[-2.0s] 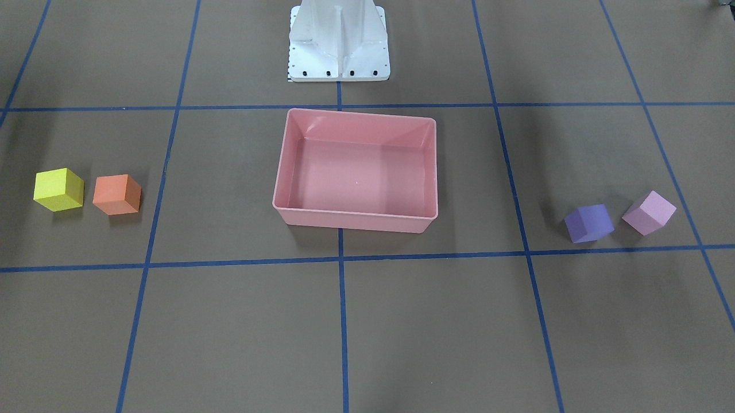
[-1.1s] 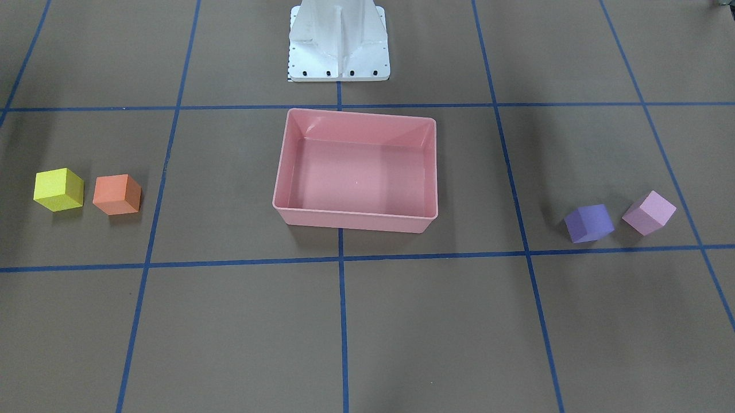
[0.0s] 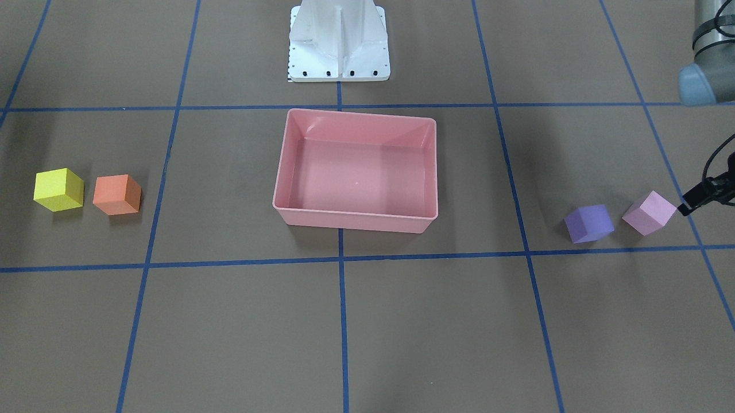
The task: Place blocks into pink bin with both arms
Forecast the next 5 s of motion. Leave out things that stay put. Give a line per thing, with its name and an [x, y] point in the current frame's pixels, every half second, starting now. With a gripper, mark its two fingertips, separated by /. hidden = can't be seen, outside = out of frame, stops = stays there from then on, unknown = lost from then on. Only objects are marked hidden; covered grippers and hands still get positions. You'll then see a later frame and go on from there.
light pink block: [649, 212] [649, 212] [649, 212] [649, 212] [649, 212] [653, 210] [649, 208] [585, 200] [526, 191] [478, 179] [471, 177]
robot's left gripper: [718, 201]/[683, 211] [694, 207]/[663, 222] [686, 205]/[659, 224] [672, 204]/[645, 222] [657, 201]/[630, 218] [652, 201]/[634, 212] [655, 200]/[636, 210] [616, 197]/[595, 209] [515, 178]/[495, 192] [476, 168]/[454, 181] [466, 166]/[444, 179]
robot's right gripper: outside outside outside outside outside outside outside outside outside [51, 167]/[6, 174] [63, 174]/[18, 180]

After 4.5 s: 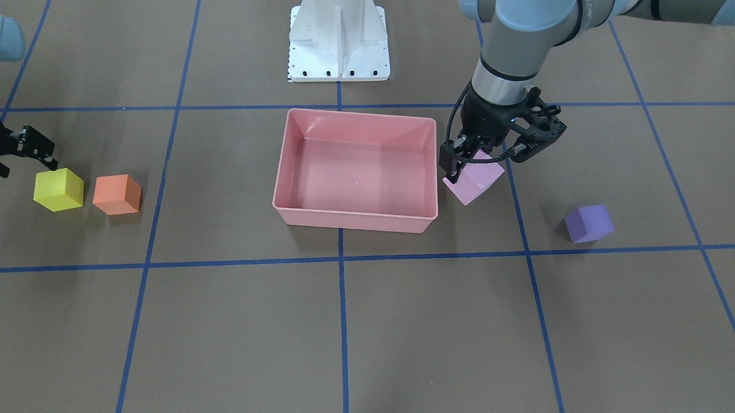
light pink block: [473, 178] [470, 177] [467, 176] [460, 173] [449, 168] [399, 145] [362, 143] [339, 156] [317, 169] [310, 173] [310, 173]
yellow block: [59, 189] [59, 189] [59, 189] [57, 189] [56, 189] [34, 185] [40, 176] [64, 165] [87, 155] [133, 145] [188, 135]
robot's left gripper: [474, 168]/[452, 181] [465, 166]/[444, 179] [467, 166]/[446, 180] [467, 166]/[446, 180] [459, 163]/[437, 176] [401, 135]/[379, 146] [373, 117]/[338, 131] [403, 115]/[360, 126] [522, 143]/[473, 147] [591, 187]/[543, 188] [614, 204]/[569, 206]
robot's right gripper: [54, 168]/[10, 174] [64, 174]/[19, 180] [75, 184]/[31, 191] [78, 187]/[36, 193] [75, 188]/[46, 193] [53, 183]/[25, 188] [24, 175]/outside [41, 157]/[16, 165] [94, 146]/[66, 154] [171, 146]/[140, 152] [232, 134]/[200, 137]

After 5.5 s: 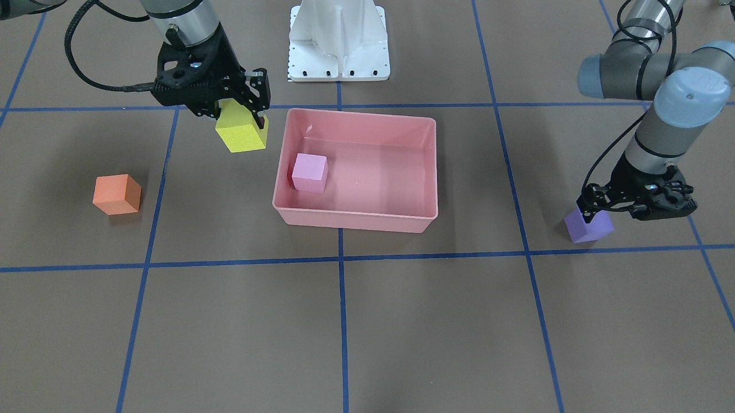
yellow block: [241, 126] [248, 126] [255, 126] [271, 126] [295, 124] [319, 123] [354, 149] [393, 188] stops
purple block: [589, 224] [589, 224] [589, 224] [594, 217] [603, 206] [611, 194] [604, 184] [584, 173] [499, 153] [414, 132] [377, 125]
robot's left gripper: [630, 215]/[587, 220] [628, 223]/[587, 229] [616, 222]/[577, 228] [608, 224]/[570, 230] [594, 222]/[569, 225] [614, 198]/[586, 203] [619, 183]/[591, 188] [590, 177]/[561, 183] [470, 146]/[444, 153] [400, 126]/[374, 135] [387, 124]/[362, 133]
robot's right gripper: [262, 129]/[231, 132] [273, 128]/[242, 131] [276, 129]/[246, 132] [284, 128]/[254, 131] [294, 126]/[264, 129] [328, 124]/[299, 127] [378, 144]/[351, 146] [388, 140]/[344, 142] [295, 150]/[245, 150] [195, 171]/[140, 175] [150, 184]/[96, 188]

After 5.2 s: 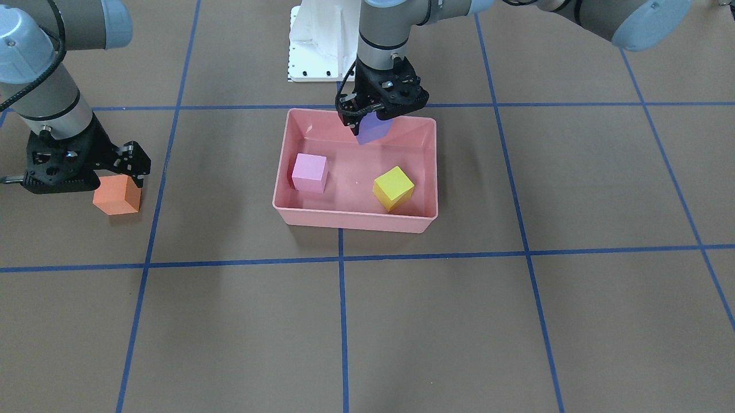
purple block: [373, 125] [368, 136] [364, 146] stops
orange block: [117, 194] [117, 194] [117, 194] [117, 194] [117, 194] [120, 194] [126, 194] [149, 186] [197, 172] [266, 151] [317, 144]
robot's left gripper: [383, 125]/[357, 133] [385, 123]/[346, 135] [385, 124]/[346, 136] [385, 124]/[347, 137] [385, 124]/[347, 137] [385, 125]/[347, 137] [391, 124]/[350, 135] [469, 140]/[424, 147] [594, 166]/[543, 167] [662, 176]/[610, 172] [671, 178]/[620, 175]
robot's right gripper: [141, 185]/[88, 188] [129, 188]/[77, 191] [123, 190]/[72, 195] [134, 186]/[86, 193] [134, 189]/[87, 195] [138, 189]/[94, 196] [136, 190]/[103, 196] [143, 181]/[107, 187] [236, 163]/[201, 167] [305, 144]/[273, 148] [334, 131]/[296, 136]

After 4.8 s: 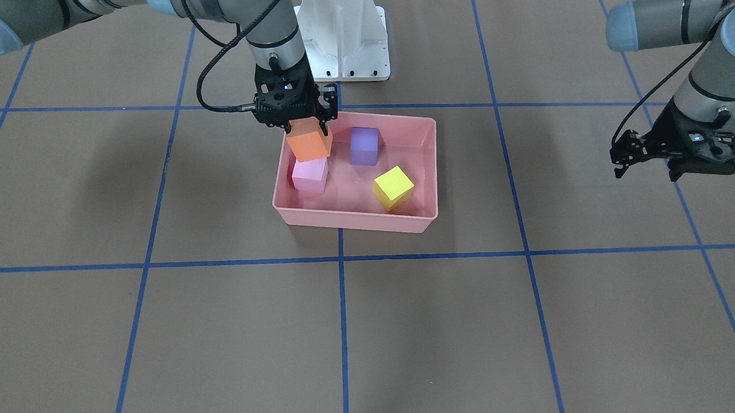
orange block: [309, 139] [330, 151] [352, 164] [372, 176] stops
robot's left gripper: [670, 178]/[619, 175] [675, 175]/[625, 172] [680, 177]/[630, 175] [712, 172]/[660, 171] outside/[724, 149] outside outside outside outside outside outside
robot's right gripper: [325, 136]/[294, 139] [336, 128]/[290, 133] [247, 114]/[192, 115] [77, 118]/[9, 125] outside outside outside outside outside outside outside

